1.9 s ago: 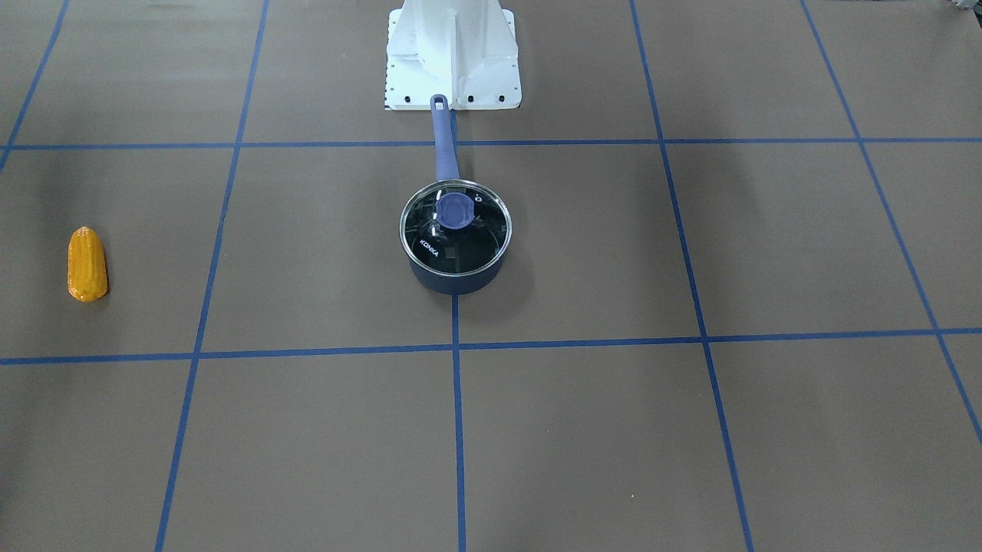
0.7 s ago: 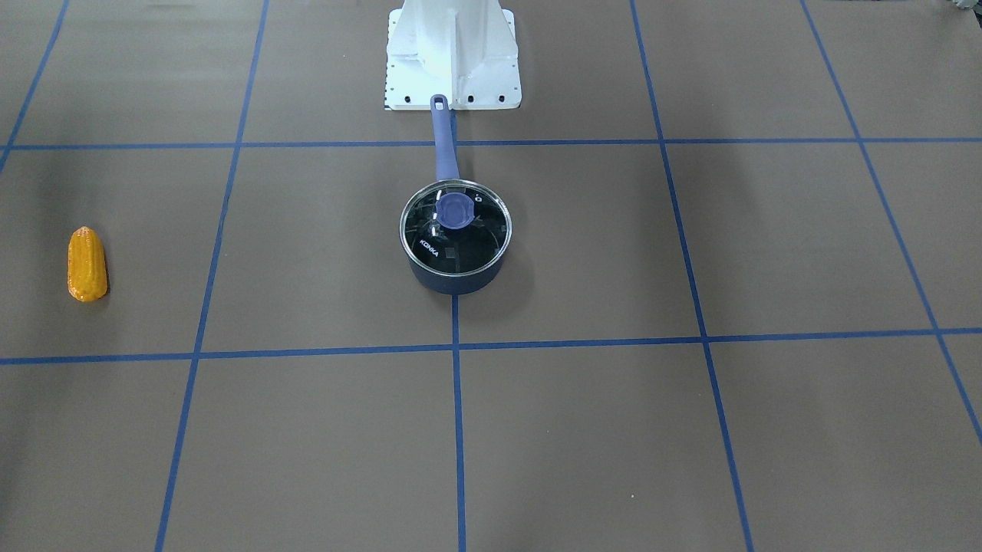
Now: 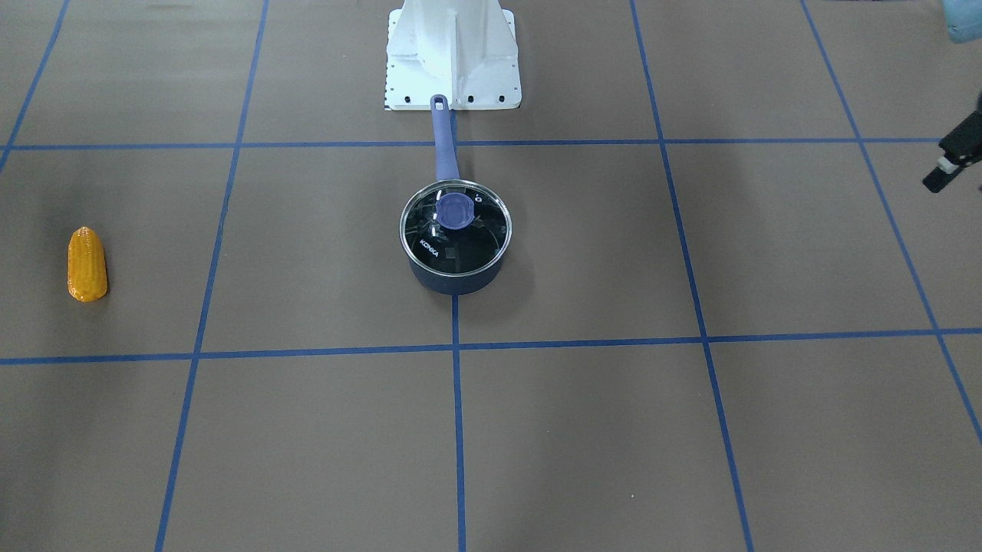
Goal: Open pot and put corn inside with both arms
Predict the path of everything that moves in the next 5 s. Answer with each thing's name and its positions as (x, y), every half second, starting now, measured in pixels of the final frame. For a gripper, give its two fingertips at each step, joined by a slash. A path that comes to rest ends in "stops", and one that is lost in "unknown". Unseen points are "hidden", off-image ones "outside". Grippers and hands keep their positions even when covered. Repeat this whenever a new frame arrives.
robot's left gripper: outside/(932, 188) (786, 145)/(728, 146) (621, 110)/(561, 116) (553, 137)/(493, 147) (518, 175)/(459, 188) (495, 205)/(437, 218) (487, 223)/(430, 232) (487, 218)/(430, 224) (480, 210)/(426, 214) (472, 214)/(435, 216) (470, 211)/(434, 213)
robot's right gripper: outside (49, 285)/outside (88, 274)/(27, 286) (98, 264)/(39, 275) (112, 261)/(54, 272) stops

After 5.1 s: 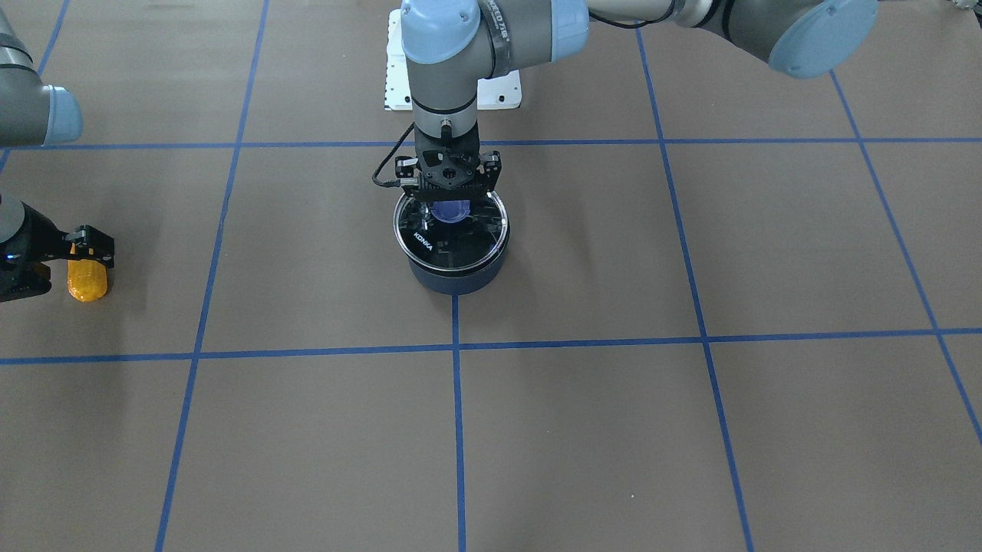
yellow corn cob: (87, 264) (86, 265) (87, 265) (105, 263) (123, 260) (172, 254) (262, 243) (308, 228) (344, 213) (376, 199) (380, 197)
glass lid with blue knob: (451, 225) (454, 219) (464, 214) (535, 223) (606, 231) (674, 238) (739, 243) (763, 252) (779, 263) (793, 272) (792, 274)
robot's left gripper: (470, 208)/(433, 210) (470, 194)/(433, 196) (482, 196)/(444, 197) (552, 201)/(514, 200) (632, 210)/(595, 207) (700, 229)/(664, 222) (768, 234)/(731, 226) (799, 255)/(764, 245) (817, 262)/(783, 252) stops
robot's right gripper: (113, 266)/(55, 277) (111, 269)/(59, 279) (104, 273)/(77, 278) (110, 277)/(82, 283) (119, 275)/(90, 280) (197, 267)/(167, 267) (288, 252)/(258, 250) (354, 227)/(325, 224) (388, 209)/(360, 206) (395, 208)/(367, 205) (397, 208)/(369, 205)

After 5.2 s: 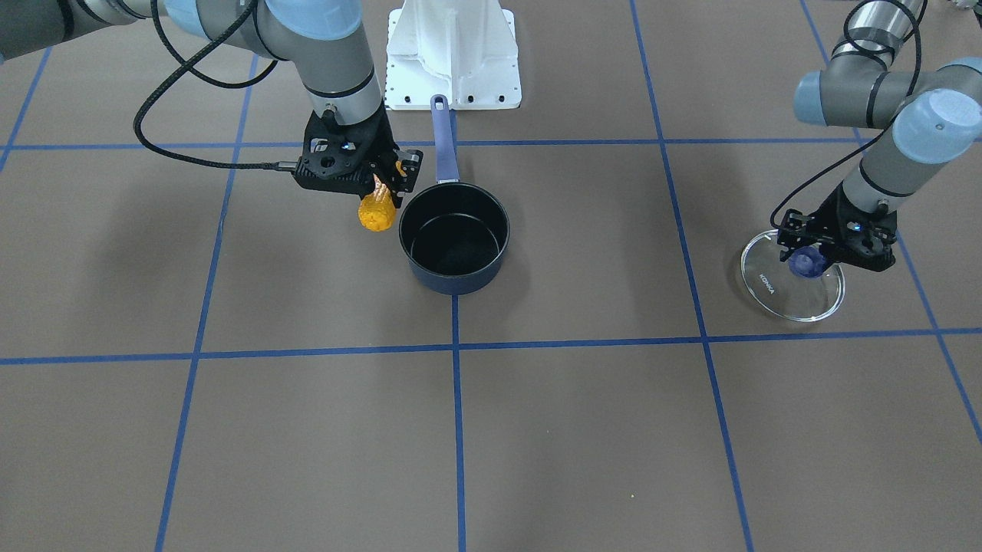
yellow corn cob: (382, 196) (410, 202) (435, 209) (437, 222) (439, 235) stops
robot's left gripper: (819, 269)/(785, 259) (820, 269)/(782, 259) (832, 265)/(779, 249) (836, 252)/(783, 235) (838, 251)/(784, 233) (840, 251)/(786, 234) (883, 254)/(827, 236) (967, 255)/(903, 232) outside/(968, 226) outside outside
robot's right gripper: (399, 207)/(371, 204) (423, 204)/(395, 201) (451, 217)/(424, 214) (459, 242)/(432, 238) (462, 242)/(431, 238) (470, 240)/(410, 236) (308, 271)/(239, 279) (102, 292)/(26, 312) outside outside outside

